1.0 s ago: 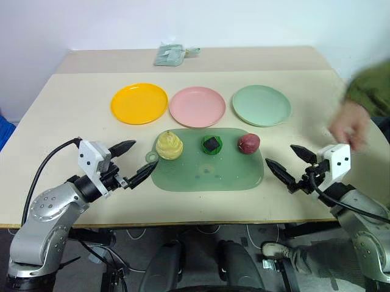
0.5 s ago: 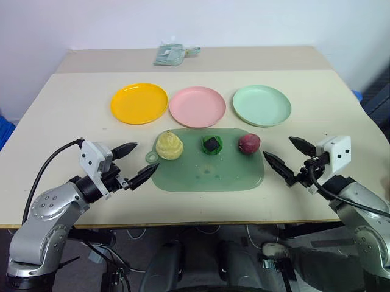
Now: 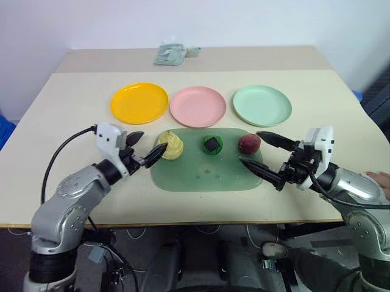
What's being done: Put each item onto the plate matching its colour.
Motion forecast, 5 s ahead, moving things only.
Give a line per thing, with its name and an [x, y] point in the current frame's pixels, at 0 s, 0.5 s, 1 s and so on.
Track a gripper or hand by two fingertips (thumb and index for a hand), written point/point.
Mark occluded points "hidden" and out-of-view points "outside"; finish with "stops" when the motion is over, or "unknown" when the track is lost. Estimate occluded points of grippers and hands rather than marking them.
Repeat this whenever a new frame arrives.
yellow pear: [169, 145] [169, 143] [146, 108] [139, 101] [133, 102] [133, 103] [132, 103] [131, 104] stops
green vegetable with black patch: [211, 145] [212, 145] [213, 145] [212, 145] [209, 145] [208, 145] [207, 145] [222, 126] [246, 95] [253, 111] [253, 111]
dark red fruit: [249, 144] [249, 144] [250, 144] [250, 144] [247, 143] [246, 143] [246, 142] [244, 142] stops
left gripper: [144, 132]/[168, 143] [157, 135]/[179, 141] [139, 104]/[158, 106] [131, 96]/[150, 96] [125, 104]/[147, 109] [130, 132]/[147, 151] [134, 160]/[147, 192] [149, 149]/[163, 182] [171, 120]/[191, 150] [162, 139]/[180, 170] [159, 163]/[171, 196]
right gripper: [256, 133]/[239, 158] [250, 133]/[236, 161] [254, 127]/[238, 155] [246, 117]/[229, 143] [234, 114]/[218, 138] [223, 125]/[209, 142] [211, 135]/[200, 145] [224, 119]/[213, 128] [247, 89]/[238, 98] [254, 102]/[242, 108] [255, 113]/[240, 127]
human hand: [386, 201]/[364, 182] [386, 203]/[365, 184] [386, 205]/[365, 185] [384, 206]/[363, 186] [380, 204]/[360, 183] [379, 203]/[358, 183] [378, 202]/[357, 182] [377, 201]/[356, 181] stops

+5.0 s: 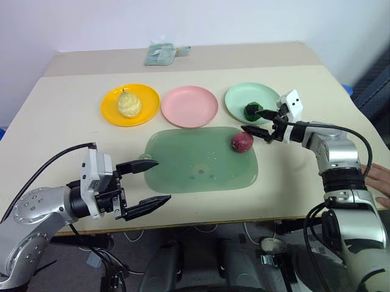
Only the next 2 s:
dark red fruit: [242, 142] [244, 142] [232, 127] [203, 108] [202, 114]
left gripper: [159, 163]/[171, 196] [157, 161]/[170, 194] [152, 160]/[167, 192] [127, 150]/[152, 172] [117, 144]/[145, 162]
right gripper: [255, 113]/[240, 127] [245, 133]/[232, 149] [233, 123]/[220, 133] [204, 102]/[192, 113] [238, 87]/[220, 103]

